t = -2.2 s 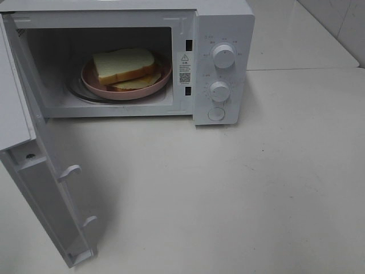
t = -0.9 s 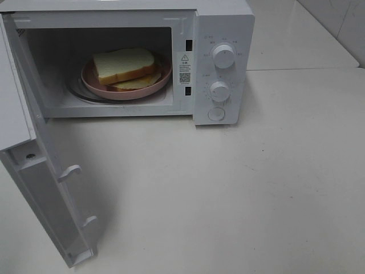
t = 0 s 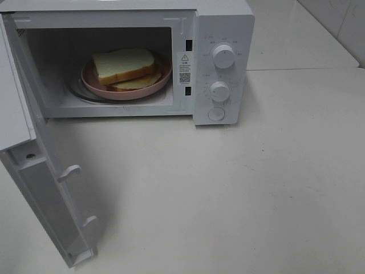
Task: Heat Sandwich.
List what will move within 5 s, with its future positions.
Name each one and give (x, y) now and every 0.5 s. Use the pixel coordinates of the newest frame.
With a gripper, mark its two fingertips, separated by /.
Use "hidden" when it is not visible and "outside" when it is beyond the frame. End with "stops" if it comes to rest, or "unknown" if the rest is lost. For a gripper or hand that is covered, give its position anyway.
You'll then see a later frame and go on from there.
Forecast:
white microwave door: (33, 135) (33, 135) (33, 135) (33, 135) (33, 135) (33, 135) (33, 135) (33, 135) (33, 135) (53, 128) (81, 112)
left gripper: outside outside outside outside outside outside outside outside outside (16, 93)/(17, 100) (38, 91)/(39, 97)

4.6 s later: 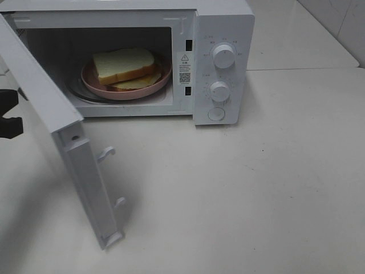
white microwave door: (57, 127) (87, 108) (97, 91) (103, 74) (103, 73) (103, 70) stops
left gripper: (16, 93)/(17, 100) (44, 90)/(45, 96) (79, 78)/(81, 83) (106, 66)/(109, 70) (124, 65)/(128, 69) (137, 73)/(139, 78) (144, 77)/(145, 81) (143, 63)/(146, 68) (160, 54)/(163, 59) (217, 99)/(222, 114) (161, 156)/(156, 166)

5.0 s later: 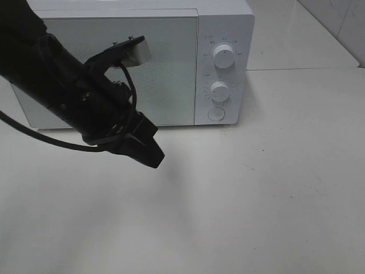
left gripper: (161, 156)/(156, 166) (87, 122)/(80, 133) outside outside outside outside outside outside outside outside outside

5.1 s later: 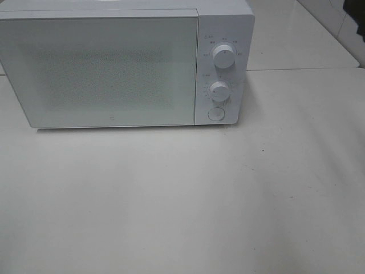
right gripper: (344, 7)/(347, 1) (256, 57)/(267, 51) (211, 91)/(236, 88) (207, 96)/(239, 95) (203, 94)/(236, 93) (205, 94)/(233, 93) (209, 93)/(230, 94) (211, 89)/(228, 96) (219, 84)/(221, 101) (224, 83)/(215, 100) (222, 82)/(218, 102)

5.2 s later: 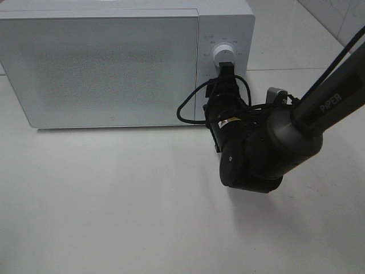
right gripper: (220, 82)/(220, 103) (213, 81)/(229, 105) (207, 87)/(229, 106) (193, 95)/(220, 102) (215, 112)/(232, 110) (255, 118)/(263, 112) (355, 108)/(364, 100) outside outside outside outside

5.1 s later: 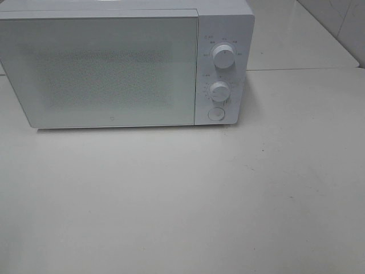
right gripper: outside outside outside outside outside outside (342, 44)/(347, 33) (299, 76)/(303, 68) (260, 105)/(263, 100) (236, 119)/(239, 115) (218, 113)/(221, 109)

